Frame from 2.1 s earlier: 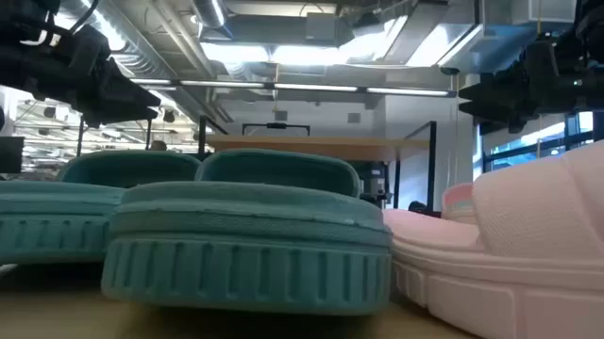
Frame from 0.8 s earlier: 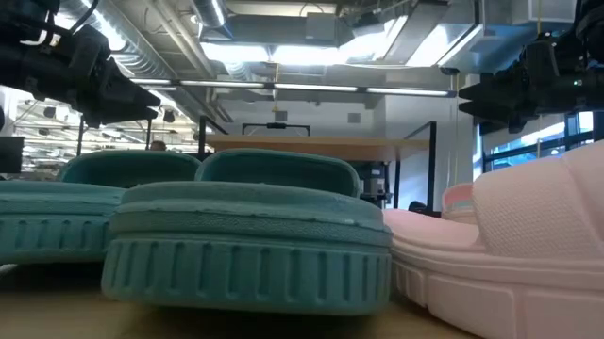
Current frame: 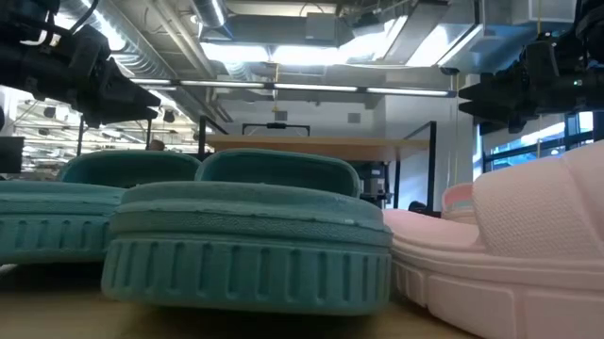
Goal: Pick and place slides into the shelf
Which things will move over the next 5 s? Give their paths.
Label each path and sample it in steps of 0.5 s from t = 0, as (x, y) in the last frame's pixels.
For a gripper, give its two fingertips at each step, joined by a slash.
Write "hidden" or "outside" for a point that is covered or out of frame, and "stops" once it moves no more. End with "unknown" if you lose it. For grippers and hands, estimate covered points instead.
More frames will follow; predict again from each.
robot's right gripper: (458, 95)/(458, 108) (458, 95)/(458, 108) (458, 95)/(458, 108) (458, 95)/(458, 108) (458, 94)/(458, 109) (458, 93)/(458, 109) (465, 49)/(462, 63) (447, 42)/(442, 55) (462, 97)/(453, 106) (542, 164)/(543, 156) (579, 209)/(574, 193)

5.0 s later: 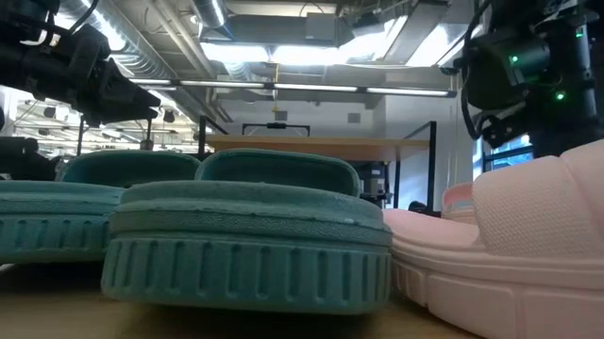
pink slide sandal: hidden hidden hidden hidden (517, 116) (439, 38) (367, 26) (354, 98) (353, 110) (353, 115) (355, 125)
pink slide sandal: (479, 211) (479, 211) (479, 211) (479, 211) (466, 210) (449, 209) stops
robot's right gripper: (579, 209)/(574, 193) (562, 211)/(559, 192) (570, 214)/(567, 203) (581, 195)/(581, 194) (552, 149)/(551, 149) (412, 42)/(411, 42) (355, 31)/(355, 31) (352, 106)/(352, 106) (351, 114)/(351, 114) (350, 127)/(350, 127) (355, 136)/(355, 134)

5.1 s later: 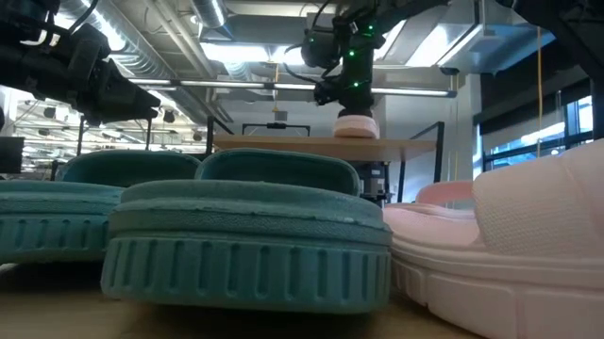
robot's right gripper: (355, 137)/(355, 134) (355, 140)/(355, 131) (357, 133)/(357, 123) (351, 122)/(353, 115) (365, 126)/(365, 119) (387, 129)/(383, 125) (384, 107)/(379, 106) (382, 78)/(378, 84) (397, 82)/(393, 89) (436, 131)/(435, 133) (452, 166)/(453, 163)

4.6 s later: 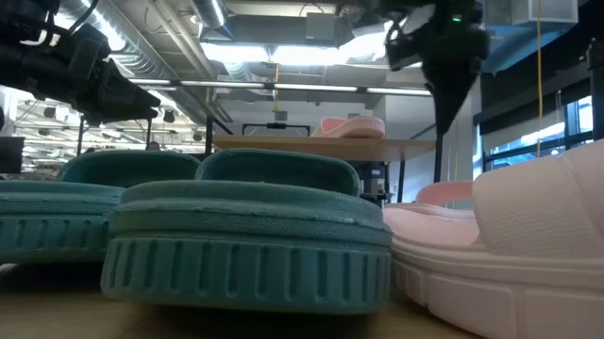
pink slide sandal: (449, 209) (449, 209) (449, 209) (453, 209) (458, 208) (462, 208) (449, 168) (391, 76) (333, 24) (315, 24) (298, 43)
robot's right gripper: (441, 135)/(440, 136) (457, 172)/(458, 169) (453, 176)/(456, 171) (465, 199)/(467, 189) (476, 195)/(481, 184) (479, 190)/(480, 190) (466, 171)/(466, 170) (398, 58)/(398, 59) (330, 6)/(330, 6) (324, 20)/(325, 20) (306, 32)/(306, 32)

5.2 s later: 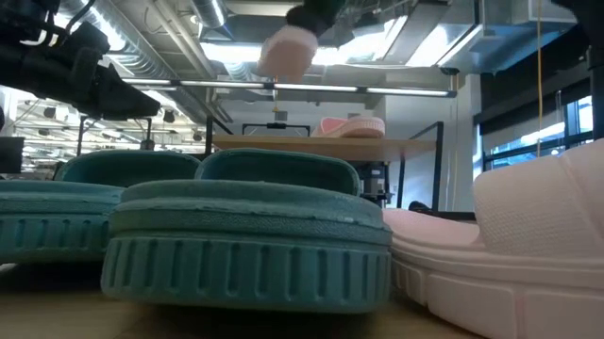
pink slide sandal: (288, 54) (289, 80) (291, 107) (293, 123) (295, 123) (299, 124) (302, 125) stops
robot's right gripper: (296, 47)/(296, 47) (295, 92)/(296, 92) (299, 112)/(300, 111) (303, 114)/(304, 114) (304, 115)/(305, 115) (304, 115)/(304, 114) (306, 118)/(306, 118) (315, 120)/(315, 119) (315, 121)/(317, 119) stops

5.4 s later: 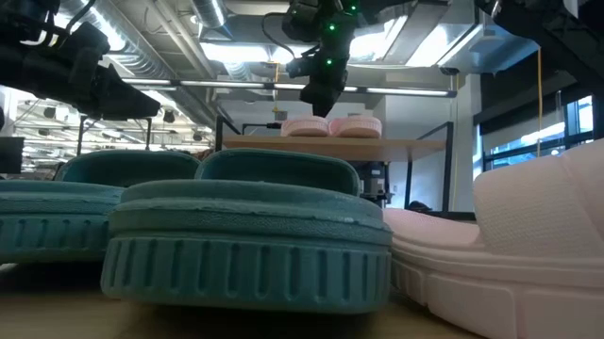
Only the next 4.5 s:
robot's right gripper: (316, 126)/(322, 118) (316, 127)/(322, 117) (311, 124)/(317, 115) (312, 88)/(320, 80) (344, 34)/(347, 41) outside outside outside outside outside

